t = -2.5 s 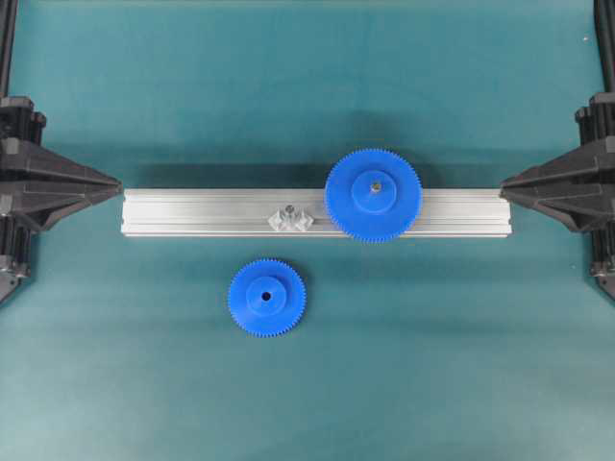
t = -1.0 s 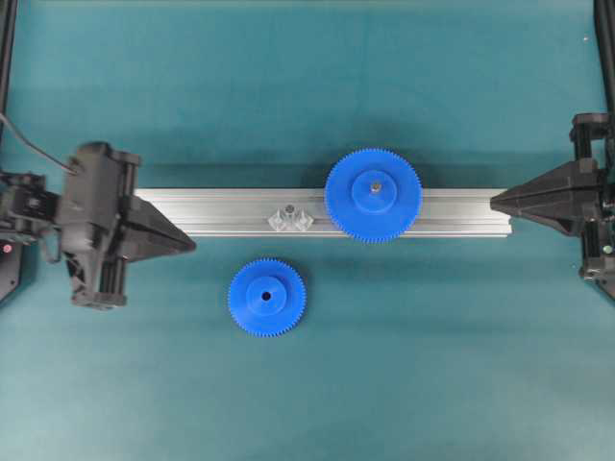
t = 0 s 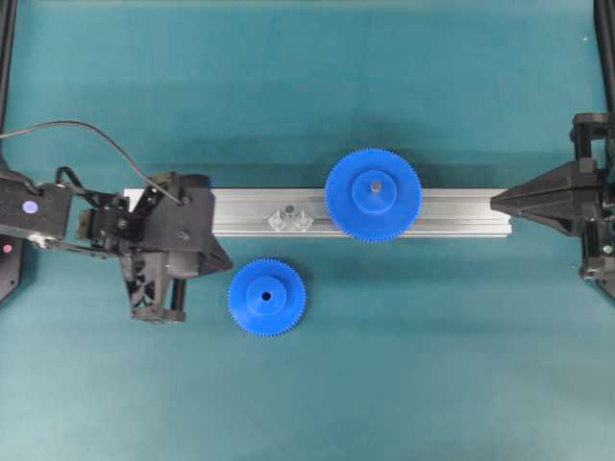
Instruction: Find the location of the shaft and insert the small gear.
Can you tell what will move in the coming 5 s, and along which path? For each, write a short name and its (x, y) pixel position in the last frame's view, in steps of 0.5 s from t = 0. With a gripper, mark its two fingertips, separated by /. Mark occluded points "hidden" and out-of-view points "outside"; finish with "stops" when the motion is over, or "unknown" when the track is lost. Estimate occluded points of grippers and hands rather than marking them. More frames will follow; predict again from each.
robot's left gripper: (228, 264)/(227, 268) (242, 271)/(242, 274) (260, 282)/(259, 286) (266, 287)/(266, 290) (272, 288)/(272, 291) (274, 289)/(273, 292) (271, 290)/(271, 293) (274, 280)/(271, 304) (281, 263)/(273, 325) stops

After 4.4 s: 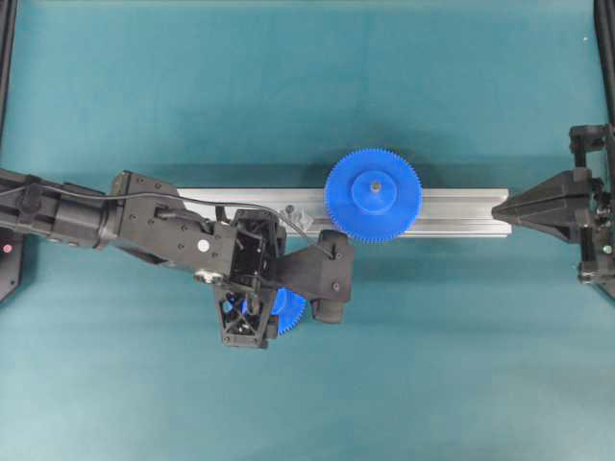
small blue gear: (267, 298) (267, 298) (267, 298) (267, 298) (265, 297) (264, 295) (264, 293) (272, 288) (280, 283) (284, 263) (288, 238)
robot's left gripper: (280, 265)/(272, 326) (282, 266)/(274, 326) (282, 267)/(275, 327) (280, 270)/(273, 324) (278, 277)/(272, 319) (279, 276)/(273, 319) (276, 272)/(270, 315) (286, 267)/(278, 312) (292, 257)/(283, 305) (294, 234)/(285, 282) (298, 201)/(291, 249)

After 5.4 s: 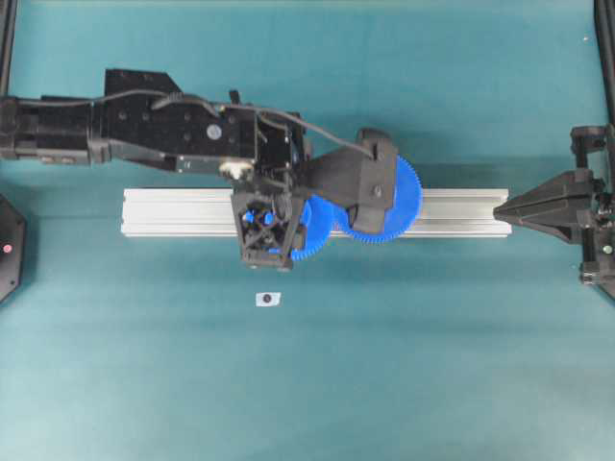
robot's left gripper: (299, 189)/(293, 237) (306, 183)/(301, 230) (304, 188)/(299, 233) (302, 188)/(297, 233) (299, 186)/(295, 230) (296, 180)/(293, 224) (296, 180)/(293, 224) (296, 180)/(293, 224) (296, 175)/(292, 231) (301, 168)/(298, 225) (303, 167)/(299, 224)

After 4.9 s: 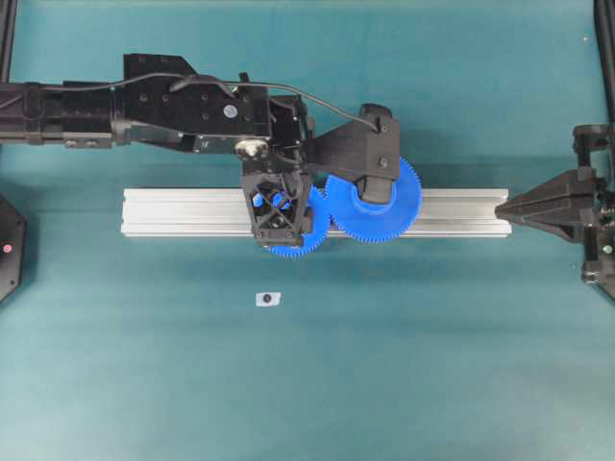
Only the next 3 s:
robot's left gripper: (303, 166)/(299, 224) (302, 167)/(299, 225) (300, 168)/(297, 227) (289, 167)/(289, 228) (284, 167)/(284, 229) (276, 166)/(276, 230) (269, 170)/(269, 235)

